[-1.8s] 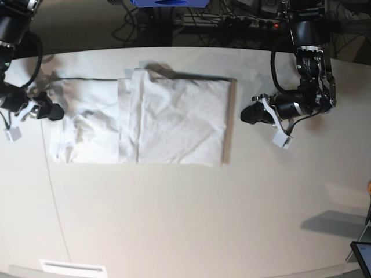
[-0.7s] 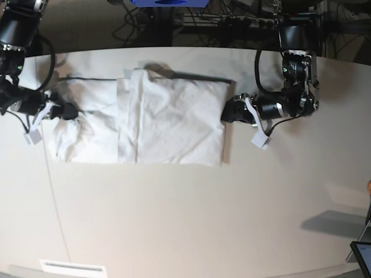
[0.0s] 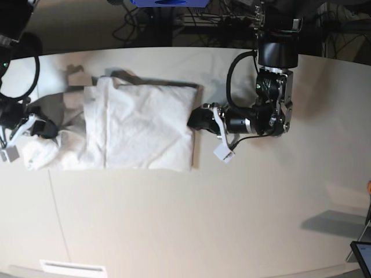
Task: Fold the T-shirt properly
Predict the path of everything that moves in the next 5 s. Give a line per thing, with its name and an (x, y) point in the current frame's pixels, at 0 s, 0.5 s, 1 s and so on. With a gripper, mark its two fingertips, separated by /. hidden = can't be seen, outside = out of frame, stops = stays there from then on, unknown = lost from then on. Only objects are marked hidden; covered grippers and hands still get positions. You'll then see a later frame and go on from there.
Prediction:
white T-shirt: (113, 127) (123, 128) (134, 128) (142, 129) (141, 129) (141, 129) (141, 129) (141, 129) (142, 129) stops
robot's left gripper: (189, 114)/(189, 113) (180, 117)/(180, 117) (177, 116)/(177, 116) (177, 116)/(176, 116) (177, 116)/(177, 116) (178, 116)/(177, 116) (181, 115)/(181, 115) stops
robot's right gripper: (58, 133)/(56, 133) (86, 129)/(84, 130) (131, 116)/(128, 118) (148, 121)/(143, 122) (168, 123)/(155, 128) (148, 146)/(139, 153) (85, 124)/(85, 124) (130, 95)/(130, 96) (143, 104)/(143, 104) (133, 129)/(133, 129) (141, 155)/(141, 155)

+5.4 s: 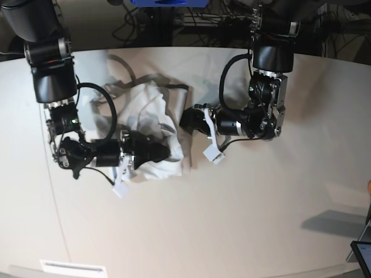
white T-shirt: (144, 129) (145, 125) (152, 119) (156, 119) (154, 120) (157, 126) (154, 141) (151, 148) stops
robot's left gripper: (182, 115)/(182, 115) (194, 112)/(193, 112) (221, 116)/(220, 116) (222, 119)/(221, 119) (192, 120)/(192, 120) (176, 147)/(176, 147) (134, 177)/(134, 177) (214, 202)/(214, 202) (236, 121)/(235, 121) (221, 114)/(221, 114) (202, 125)/(201, 124)
robot's right gripper: (168, 150)/(168, 150) (172, 148)/(172, 148) (165, 169)/(165, 169) (95, 138)/(95, 139) (89, 98)/(89, 98) (127, 75)/(127, 75) (164, 88)/(164, 88) (130, 98)/(130, 98) (100, 145)/(100, 145) (88, 157)/(88, 157) (104, 144)/(104, 144)

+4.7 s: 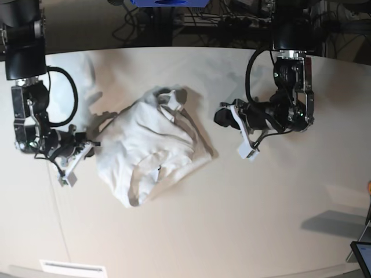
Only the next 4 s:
white T-shirt: (150, 147) (148, 150) (146, 153) stops
robot's left gripper: (217, 115)/(216, 115) (184, 134)/(184, 133) (178, 168)/(178, 168) (238, 144)/(238, 144) (263, 85)/(263, 85) (254, 49)/(253, 48) (245, 24)/(245, 24) outside outside
robot's right gripper: (96, 150)/(95, 150) (106, 142)/(105, 142) (111, 126)/(111, 126) (65, 141)/(65, 141) (70, 93)/(70, 93) (71, 53)/(71, 53) (66, 16)/(66, 16) outside (119, 4)/(119, 4)

